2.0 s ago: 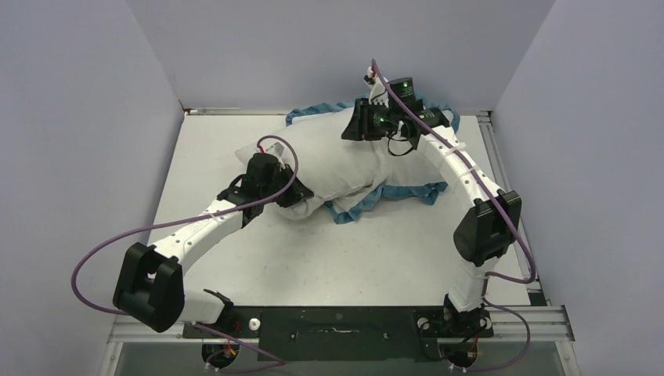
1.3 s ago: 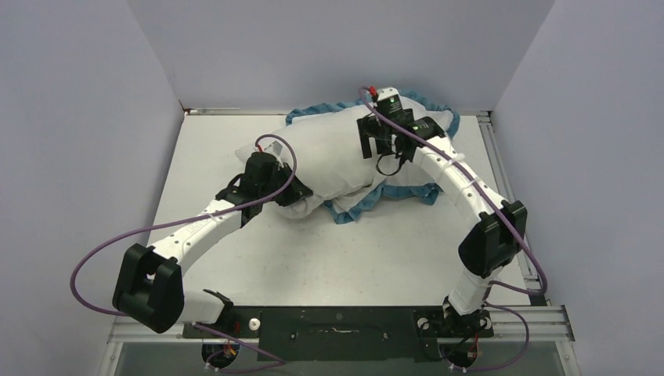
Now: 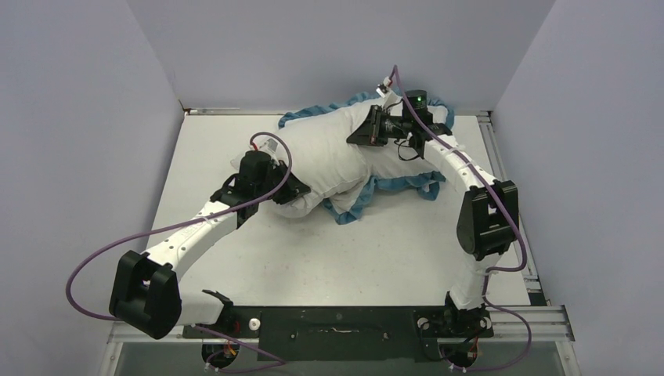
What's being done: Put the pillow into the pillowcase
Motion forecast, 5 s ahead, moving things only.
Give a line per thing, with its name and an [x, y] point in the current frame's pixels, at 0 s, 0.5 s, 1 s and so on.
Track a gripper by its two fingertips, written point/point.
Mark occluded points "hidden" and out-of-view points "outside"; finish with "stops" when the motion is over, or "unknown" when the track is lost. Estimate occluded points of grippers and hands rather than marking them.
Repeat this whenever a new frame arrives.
white pillow: [348, 155] [336, 158] [346, 175] [360, 169] [360, 169] [360, 169] [366, 166] [367, 165] [361, 168] [370, 162] [388, 149]
blue and white patterned pillowcase: [383, 155] [371, 158] [391, 183] [398, 174] [398, 173] [398, 173] [400, 169] [403, 165] [405, 164] [413, 161] [427, 154]
robot's left gripper: [308, 190]/[310, 189] [305, 192]/[306, 191] [300, 191]/[302, 190] [306, 197]/[308, 196] [308, 198]/[310, 197] [309, 200]/[310, 199] [313, 193]/[315, 192] [310, 186]/[320, 181] [251, 188]/[271, 170] [296, 173]/[297, 167] [300, 166]/[300, 161]
robot's right gripper: [346, 141]/[347, 141] [309, 168]/[310, 167] [311, 176]/[313, 176] [340, 144]/[371, 137] [349, 138]/[377, 133] [359, 140]/[363, 140] [334, 149]/[336, 150] [302, 168]/[303, 168] [314, 151]/[340, 143] [294, 182]/[319, 162] [319, 171]/[322, 170]

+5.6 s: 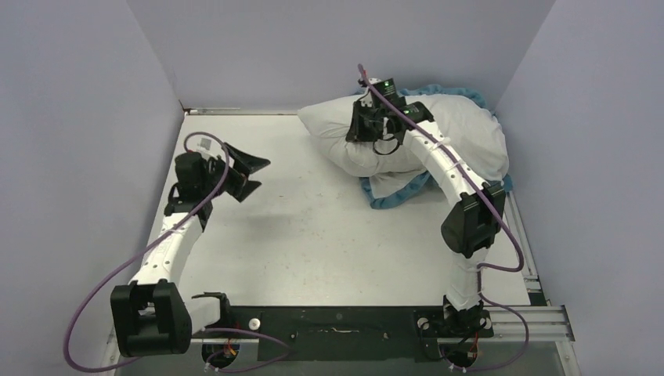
white pillow: [409, 135] [408, 128] [402, 125] stops
robot's left gripper: [261, 183]/[270, 162] [326, 208]/[336, 189] [367, 197]/[373, 175] [387, 195]/[393, 179] [364, 181]/[364, 179] [323, 136]/[325, 132] [343, 198]/[357, 177] [359, 205]/[369, 190] [363, 195]/[364, 194] [340, 192]/[343, 189] [325, 199]/[338, 182]
robot's right gripper: [349, 139]/[352, 139] [352, 116]/[355, 117] [349, 107]/[352, 108] [348, 105]/[351, 107] [350, 105]/[353, 106] [345, 99]/[347, 100] [347, 100]/[349, 101] stops

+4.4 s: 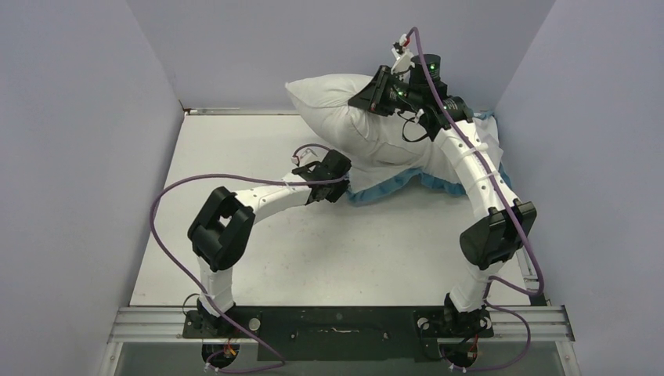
white pillow: [397, 123] [398, 123] [398, 123] [400, 121] [381, 107] [340, 109] [312, 153] [305, 164] [305, 164] [301, 161] [339, 118]
blue and white patterned pillowcase: [432, 148] [434, 149] [435, 149] [435, 147] [398, 141] [325, 143] [273, 160] [261, 163] [260, 163] [264, 157] [328, 98]
robot's left gripper: [343, 191]/[344, 190] [323, 201]/[336, 184] [352, 179]/[364, 162] [356, 164]/[357, 163] [334, 108]/[334, 107] outside [350, 110]/[367, 105] [325, 101]/[358, 101] [334, 138]/[336, 138] [360, 139]/[362, 139] [425, 121]/[427, 120]
robot's right gripper: [351, 102]/[353, 103] [351, 103]/[353, 104] [352, 103]/[354, 104] [356, 103]/[358, 104] [359, 76]/[360, 77] [358, 88]/[359, 89] [377, 174]/[383, 177] [402, 171]/[427, 183] [383, 155]/[400, 172] [356, 168]/[357, 170] [354, 161]/[354, 164]

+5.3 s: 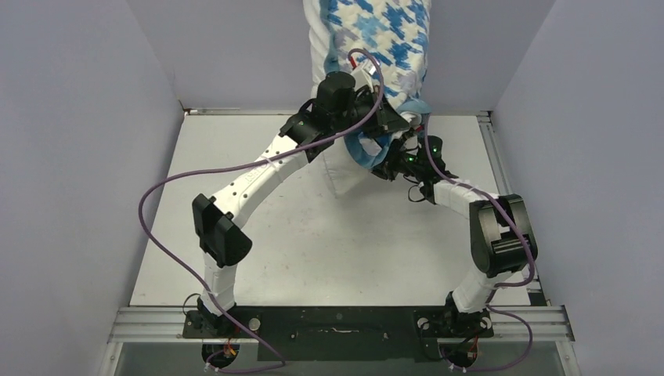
white pillow: [365, 88] [338, 108] [308, 174] [299, 187] [301, 170] [310, 177] [321, 168] [322, 153] [316, 149] stops
blue and white patterned pillowcase: [371, 57] [321, 76] [269, 174] [264, 196] [276, 174] [285, 181] [299, 157] [306, 132] [305, 132] stops
robot's left gripper: [408, 126]/[410, 125] [387, 127]/[390, 127] [369, 137]/[372, 137] [383, 148]/[384, 147] [429, 137]/[431, 136] [391, 137]/[393, 136] [410, 134]/[411, 133] [351, 158]/[381, 156] [273, 198]/[293, 181] [270, 185]/[286, 171] [282, 169]/[301, 158]
robot's right gripper: [359, 161]/[360, 163] [373, 168]/[375, 171] [378, 161]/[380, 163] [367, 163]/[368, 165] [363, 147]/[363, 149] [370, 169]/[371, 171] [382, 172]/[384, 175] [372, 181]/[374, 184] [370, 174]/[371, 177] [369, 169]/[371, 172] [371, 168]/[373, 171]

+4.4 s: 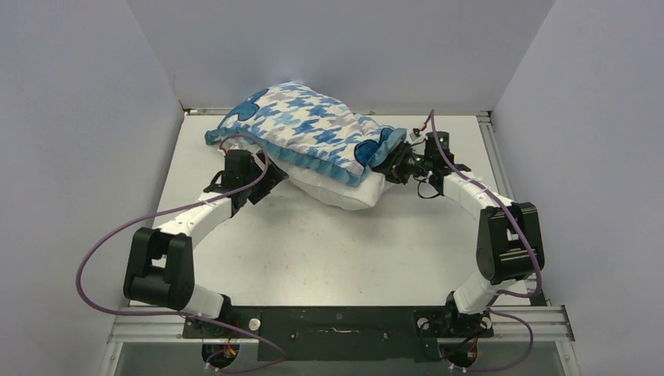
white pillow: [316, 146] [317, 144] [319, 143] [318, 143] [313, 144] [303, 158] [303, 164] [307, 170] [309, 173] [314, 160] [315, 163]
blue and white patterned pillowcase: [303, 130] [304, 127] [305, 127] [304, 126] [296, 127] [279, 145] [258, 155] [257, 160] [259, 161] [259, 142] [258, 152]
robot's left gripper: [269, 190]/[287, 175] [281, 170]/[300, 159] [280, 165]/[306, 156] [289, 158]/[306, 153] [290, 157]/[292, 157] [291, 167]/[293, 166] [312, 143]/[314, 143] [314, 140]/[317, 140] [310, 157]/[315, 157] [327, 137]/[328, 136] [311, 143]/[312, 142]
robot's right gripper: [369, 169]/[371, 172] [371, 169]/[372, 171] [372, 168]/[373, 170] [371, 168]/[373, 171] [370, 161]/[371, 164] [371, 156]/[373, 158] [374, 150]/[376, 153] [380, 156]/[382, 159] [387, 167]/[389, 170] [388, 163]/[390, 166] [393, 139]/[416, 154]

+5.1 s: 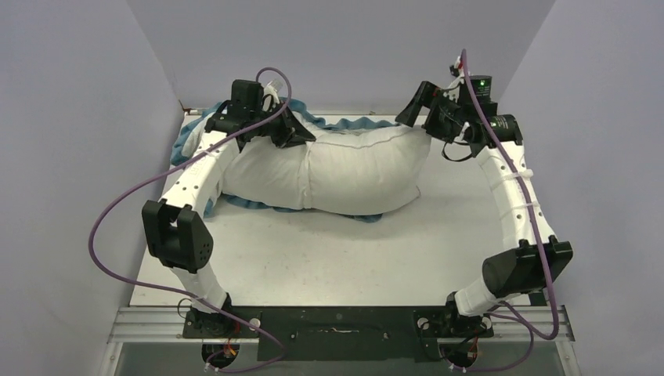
white pillow: [314, 166] [336, 169] [342, 170] [339, 170] [338, 170] [337, 169] [337, 169] [337, 169] stops
blue and white patterned pillowcase: [257, 159] [280, 161] [287, 161] [286, 161] [284, 161] [283, 160] [283, 159] [282, 158] [276, 157] stops
robot's left gripper: [314, 139]/[315, 138] [348, 139]/[349, 138] [353, 140]/[354, 139] [352, 141]/[353, 140] [321, 119]/[349, 113] [341, 152]/[373, 165] [341, 148]/[351, 151] [352, 147]/[354, 148] [357, 119]/[381, 125] [327, 143]/[361, 154] [340, 148]/[342, 149]
robot's right gripper: [396, 119]/[423, 130] [336, 139]/[365, 129] [351, 157]/[377, 148] [370, 168]/[380, 165] [366, 159]/[368, 160] [366, 160]/[368, 160] [366, 160]/[368, 161] [365, 158]/[367, 158] [359, 156]/[361, 156] stops

